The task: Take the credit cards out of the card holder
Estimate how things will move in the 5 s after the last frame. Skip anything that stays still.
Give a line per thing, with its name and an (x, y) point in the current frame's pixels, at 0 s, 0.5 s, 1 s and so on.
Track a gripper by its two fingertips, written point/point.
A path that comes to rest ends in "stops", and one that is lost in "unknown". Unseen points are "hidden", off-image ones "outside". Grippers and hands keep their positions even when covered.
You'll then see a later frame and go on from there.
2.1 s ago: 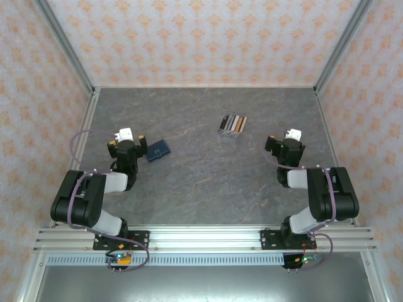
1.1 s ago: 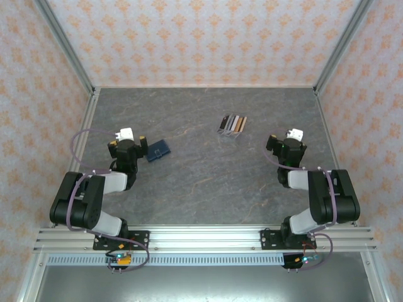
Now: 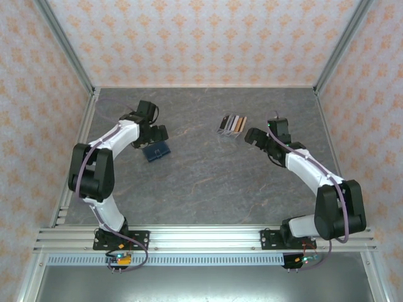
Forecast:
navy blue card holder: (156, 150) (164, 156) (188, 175) (194, 178) (194, 178) (194, 178) (195, 178) (192, 177) (183, 174) (174, 170) (172, 170)
robot's left gripper: (143, 143)/(162, 137) (153, 152)/(171, 147) (184, 171)/(203, 170) (170, 168)/(188, 164) (169, 180)/(185, 173) (177, 181)/(191, 173) (181, 180)/(193, 172) (187, 175)/(193, 170) (179, 169)/(181, 168) (147, 158)/(150, 158) (169, 162)/(180, 164)
robot's right gripper: (251, 136)/(270, 145) (247, 139)/(265, 147) (246, 140)/(265, 148) (215, 155)/(230, 157) (205, 173)/(211, 173) (205, 174)/(210, 174) (205, 174)/(210, 174) (205, 173)/(210, 174) (206, 165)/(216, 167) (217, 160)/(233, 163) (221, 157)/(237, 160)

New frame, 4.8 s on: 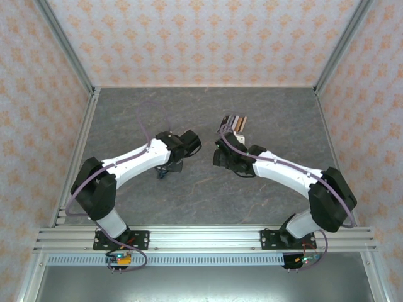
navy blue card holder: (169, 169) (176, 171) (176, 171) (178, 174) (182, 176) (185, 176) (187, 176) (189, 176) (191, 175) (193, 174) (194, 172)
robot's left gripper: (162, 164)/(166, 164) (164, 156)/(182, 155) (168, 160)/(181, 157) (166, 166)/(179, 164) (175, 178)/(187, 176) (167, 174)/(177, 171) (171, 176)/(181, 172) (177, 176)/(185, 172) (180, 178)/(188, 174) (184, 178)/(190, 174) (188, 172)/(189, 171)
robot's right gripper: (219, 158)/(235, 161) (220, 158)/(235, 161) (197, 174)/(207, 175) (193, 177)/(203, 178) (197, 177)/(206, 178) (190, 178)/(199, 179) (196, 178)/(206, 178) (196, 172)/(204, 173) (199, 175)/(206, 176) (199, 175)/(206, 176) (200, 169)/(206, 171)

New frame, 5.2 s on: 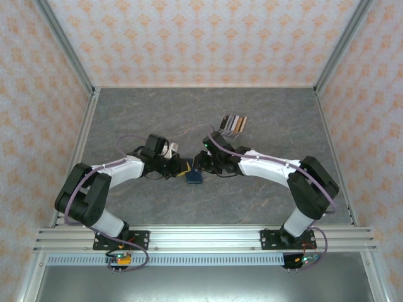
navy blue card holder: (193, 171) (194, 174) (195, 174) (195, 173) (195, 172) (194, 173) (196, 172) (199, 170) (200, 170) (202, 170) (204, 170)
robot's left gripper: (188, 171)/(189, 170) (189, 174)/(190, 173) (190, 172)/(191, 172) (189, 171)/(190, 171) (189, 172)/(190, 171) (189, 172)/(190, 172) (177, 176)/(191, 170) (162, 172)/(180, 164) (160, 174)/(178, 166) (185, 171)/(193, 168) (212, 164)/(213, 164)
robot's right gripper: (196, 164)/(201, 166) (193, 168)/(198, 170) (195, 171)/(200, 172) (198, 170)/(201, 171) (205, 169)/(208, 170) (203, 170)/(208, 170) (209, 166)/(209, 166) (204, 156)/(204, 156) (207, 157)/(208, 157) (225, 162)/(225, 162) (228, 163)/(229, 163)

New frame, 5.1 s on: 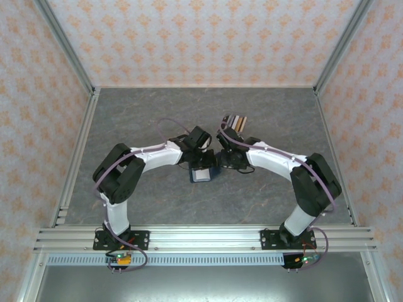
robot's left gripper: (213, 165)/(215, 165) (214, 169)/(215, 169) (214, 170)/(214, 170) (199, 164)/(209, 161) (187, 169)/(201, 165) (191, 170)/(203, 166) (192, 171)/(204, 167) (195, 171)/(206, 167) (199, 168)/(209, 164) (209, 165)/(218, 162) (214, 171)/(221, 168)
robot's right gripper: (227, 163)/(231, 163) (223, 160)/(227, 160) (222, 163)/(223, 164) (221, 164)/(222, 164) (221, 164)/(222, 164) (221, 164)/(222, 164) (221, 164)/(222, 164) (221, 164)/(222, 164) (221, 164)/(222, 164) (222, 165)/(224, 165) (230, 156)/(231, 156)

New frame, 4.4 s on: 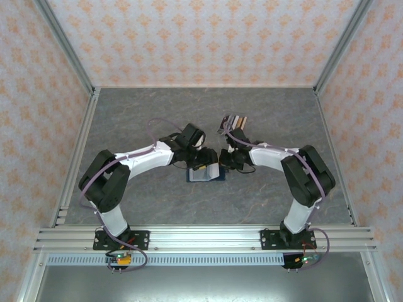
robot's left gripper: (207, 165)/(216, 162) (213, 169)/(221, 166) (210, 170)/(215, 168) (191, 165)/(199, 162) (192, 170)/(202, 167) (196, 171)/(205, 167) (201, 170)/(207, 168) (210, 171)/(218, 169) (206, 166)/(213, 164) (202, 170)/(207, 169) (205, 170)/(210, 168)
robot's right gripper: (221, 164)/(222, 164) (229, 157)/(231, 157) (223, 162)/(224, 162) (220, 163)/(223, 164) (220, 163)/(223, 164) (220, 163)/(223, 164) (220, 163)/(224, 164) (227, 157)/(231, 158) (225, 159)/(228, 160) (216, 170)/(218, 170) (220, 173)/(222, 173)

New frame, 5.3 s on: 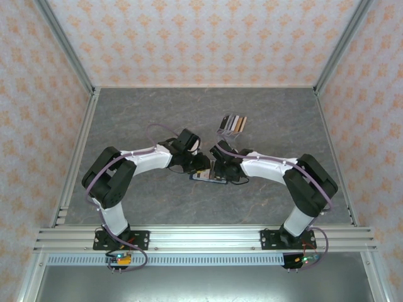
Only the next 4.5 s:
black credit card: (216, 171) (216, 170) (215, 170) (215, 169) (214, 169) (213, 169) (212, 169) (205, 168) (197, 159) (201, 144)
robot's left gripper: (205, 170)/(210, 168) (204, 172)/(209, 170) (205, 171)/(210, 169) (207, 171)/(211, 169) (208, 171)/(211, 169) (207, 172)/(209, 171) (207, 171)/(208, 171) (201, 171)/(202, 171) (191, 164)/(191, 164) (196, 147)/(196, 147)
robot's right gripper: (220, 174)/(223, 175) (219, 173)/(223, 174) (221, 172)/(223, 173) (219, 172)/(222, 173) (219, 172)/(221, 173) (219, 171)/(221, 172) (219, 171)/(221, 172) (219, 171)/(221, 172) (209, 154)/(220, 158) (202, 136)/(210, 143)

